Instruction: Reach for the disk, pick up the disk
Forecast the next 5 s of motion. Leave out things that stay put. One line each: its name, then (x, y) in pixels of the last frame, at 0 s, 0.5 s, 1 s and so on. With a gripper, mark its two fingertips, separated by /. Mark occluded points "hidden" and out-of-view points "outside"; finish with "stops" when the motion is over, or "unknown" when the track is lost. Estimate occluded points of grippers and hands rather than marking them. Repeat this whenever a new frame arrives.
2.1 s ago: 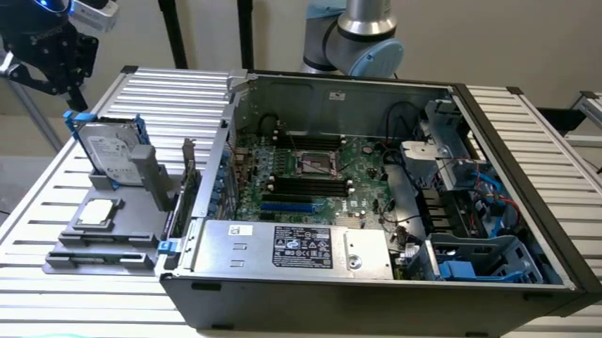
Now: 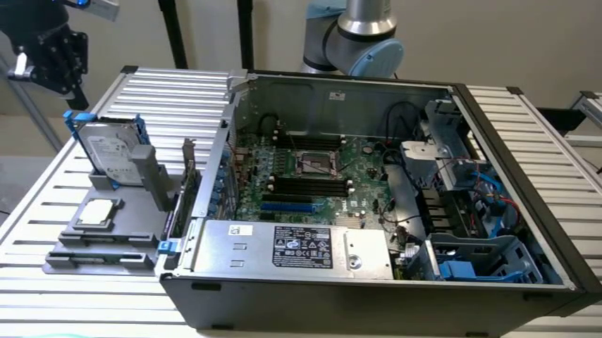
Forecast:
black robot gripper: (80, 110)/(84, 107) (80, 110)/(84, 107) (80, 109)/(84, 106) (81, 107)/(84, 104) (79, 107)/(83, 104) (77, 108)/(83, 103) (76, 111)/(84, 101) (75, 113)/(86, 99) (73, 115)/(87, 97) (73, 118)/(89, 96) (74, 121)/(90, 99)

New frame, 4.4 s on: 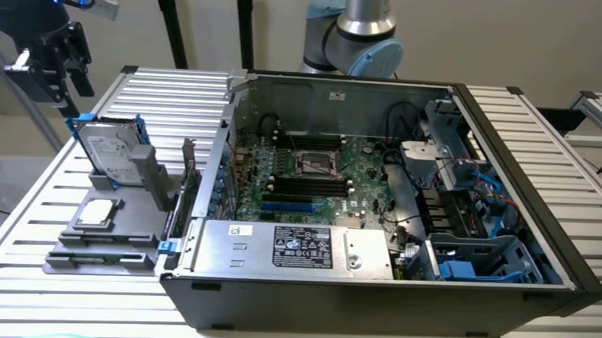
black robot gripper: (72, 117)/(88, 95) (74, 120)/(90, 98) (75, 124)/(91, 102) (76, 127)/(92, 105) (78, 130)/(94, 108) (79, 133)/(95, 112) (80, 136)/(96, 115) (81, 138)/(98, 117) (83, 141)/(99, 120) stops

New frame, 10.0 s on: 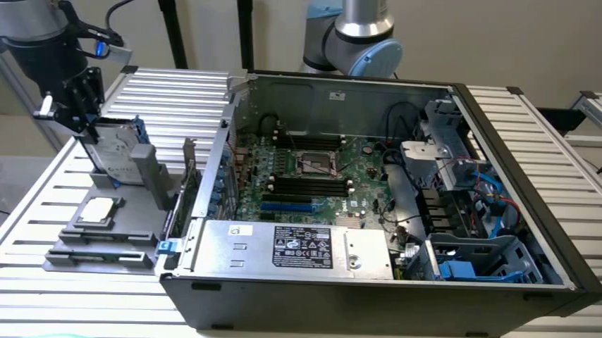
hard disk in blue caddy: (116, 150) (116, 150) (116, 150) (116, 150) (115, 150) (115, 149) (112, 142) (109, 133) (108, 121) (107, 110) (106, 100)
black robot gripper: (92, 144)/(98, 135) (92, 144)/(98, 135) (92, 144)/(98, 135) (92, 144)/(98, 135) (92, 143)/(98, 135) (91, 143)/(97, 134) (86, 134)/(92, 125) (81, 124)/(87, 115) (78, 111)/(83, 103) (74, 98)/(80, 90) (72, 86)/(78, 78)

